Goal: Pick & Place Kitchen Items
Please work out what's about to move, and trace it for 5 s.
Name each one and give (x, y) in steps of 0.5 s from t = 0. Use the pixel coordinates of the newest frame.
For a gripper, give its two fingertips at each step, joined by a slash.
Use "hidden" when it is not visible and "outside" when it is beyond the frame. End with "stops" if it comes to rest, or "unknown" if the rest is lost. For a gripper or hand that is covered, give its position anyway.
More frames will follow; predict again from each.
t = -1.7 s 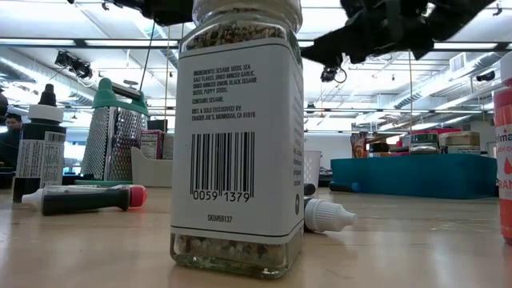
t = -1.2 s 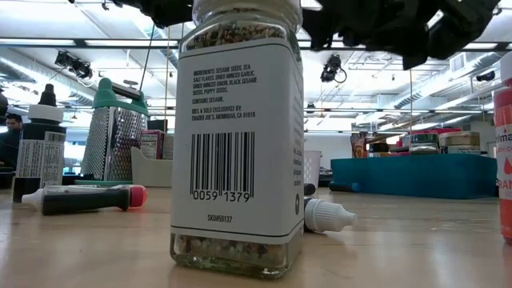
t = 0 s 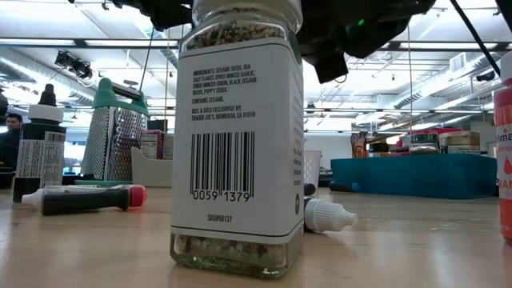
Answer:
glass seasoning jar: (238, 128) (238, 128) (238, 128) (242, 125) (262, 118) (300, 106) (339, 95) (374, 126) (382, 147) (383, 162) (383, 163)
robot's left gripper: (204, 18)/(204, 1) (203, 20)/(204, 2) (203, 20)/(204, 1) (203, 21)/(203, 3) (200, 31)/(200, 14) (200, 30)/(200, 13) (200, 30)/(200, 13) (201, 28)/(199, 16) (201, 28)/(199, 17) (203, 23)/(199, 8) (202, 24)/(199, 5)
robot's right gripper: outside outside (312, 9)/(190, 37) outside/(207, 11) outside/(190, 1) (233, 29)/(222, 37) (320, 69)/(321, 69) (358, 105)/(371, 102) (367, 131)/(382, 129) (368, 142)/(383, 142) (357, 128)/(375, 127)

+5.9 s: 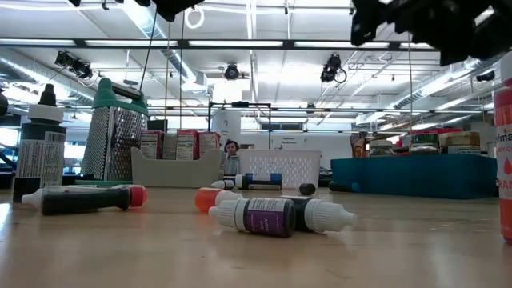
orange food coloring squeeze bottle: (509, 142) (509, 142) (509, 142) (509, 142) (486, 135) (372, 99) (298, 92) (297, 132) (296, 155) (292, 168) (291, 177)
robot's left gripper: outside (204, 1)/outside (195, 55)/(200, 44) (201, 43)/(204, 29) (202, 41)/(204, 26) (203, 37)/(205, 22) (202, 39)/(205, 22) (203, 33)/(206, 16) (203, 33)/(206, 17) (204, 28)/(207, 13) (204, 25)/(207, 9)
robot's right gripper: outside outside/(394, 14) outside outside/(453, 9) outside/(501, 27) (404, 29)/(390, 31) (275, 49)/(276, 49) (296, 114)/(298, 114) (295, 139)/(299, 139) (290, 129)/(298, 129) (262, 87)/(271, 89)

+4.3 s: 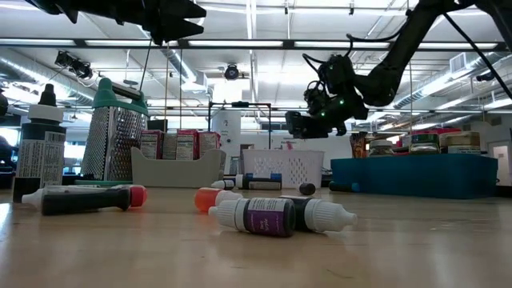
orange food coloring squeeze bottle: (293, 164) (292, 173) (291, 178) (291, 178) (291, 178) (293, 178) (288, 178) stops
robot's left gripper: (204, 30)/(206, 14) (204, 27)/(207, 12) (204, 25)/(207, 9) (204, 22)/(207, 6) (204, 13)/outside stops
robot's right gripper: (293, 137)/(299, 138) (277, 99)/(287, 100) (262, 110)/(271, 111) (271, 122)/(279, 120) (273, 139)/(278, 138) (283, 172)/(283, 169) (283, 173)/(279, 169) (282, 172)/(282, 170) (278, 171)/(278, 169) stops

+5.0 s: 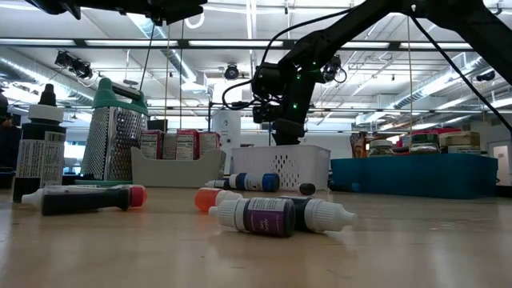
orange food coloring squeeze bottle: (286, 178) (283, 178) (281, 178) (280, 178) (278, 178) (275, 116) (281, 95) (281, 117) (271, 126) (267, 126) (261, 118)
dark squeeze bottle with blue label: (252, 182) (243, 182) (236, 182) stops
small dropper bottle with pink label: (307, 189) (311, 189) (315, 189) (317, 189) (318, 189) (326, 190) (322, 190) stops
small dark dropper bottle with white cap: (218, 185) (211, 185) (206, 185) (204, 185) (197, 185) (190, 185) stops
robot's left gripper: (203, 10)/(208, 0) (203, 10)/(208, 0) (203, 10)/(208, 0) (203, 10)/(208, 0) (203, 11)/(208, 1) (204, 11)/(208, 1) (204, 19)/(207, 5) (204, 27)/(207, 5) (204, 26)/(207, 6) (203, 28)/(207, 10) (237, 87)/(248, 75)
robot's right gripper: (276, 170)/(277, 169) (269, 168)/(270, 169) (275, 171)/(275, 169) (273, 183)/(269, 185) (273, 185)/(270, 188) (269, 119)/(266, 122) (278, 96)/(276, 100) (274, 123)/(280, 126) (258, 124)/(264, 127) (256, 123)/(263, 126) (250, 116)/(255, 120)

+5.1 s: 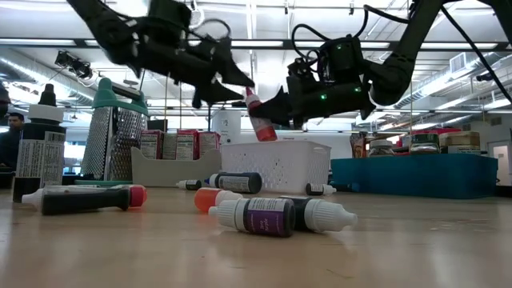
orange food coloring squeeze bottle: (259, 116) (259, 116) (257, 116) (257, 123) (258, 148) (258, 159) stops
robot's left gripper: (245, 98)/(255, 85) (259, 103)/(265, 94) (261, 96)/(265, 91) (256, 102)/(260, 97) (267, 129)/(273, 127) (262, 145)/(269, 145) (252, 112)/(263, 111) (232, 47)/(241, 43) (232, 56)/(242, 53) stops
robot's right gripper: (249, 112)/(252, 117) (248, 109)/(251, 114) (247, 107)/(252, 111) (260, 100)/(270, 104) (282, 94)/(290, 99) (285, 100)/(293, 102) stops

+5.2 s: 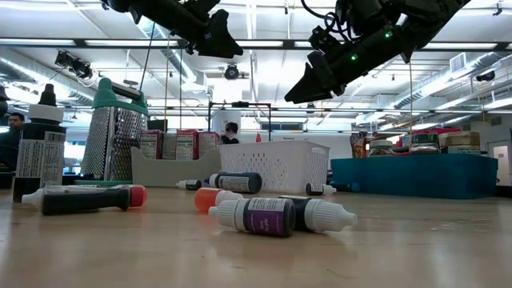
robot's left gripper: (233, 56)/(242, 53) (233, 56)/(242, 53) (233, 56)/(242, 53) (233, 56)/(242, 53) (233, 56)/(242, 53) (233, 56)/(242, 53) (233, 56)/(242, 53) (235, 55)/(244, 51) (238, 37)/(244, 30) (233, 18)/(235, 7) (215, 91)/(206, 89)
robot's right gripper: (285, 99)/(292, 101) (285, 99)/(292, 101) (285, 99)/(292, 101) (285, 99)/(292, 101) (285, 99)/(292, 101) (285, 99)/(292, 101) (285, 99)/(292, 101) (285, 99)/(292, 101) (276, 79)/(281, 90) (274, 65)/(275, 75) (270, 53)/(272, 62)

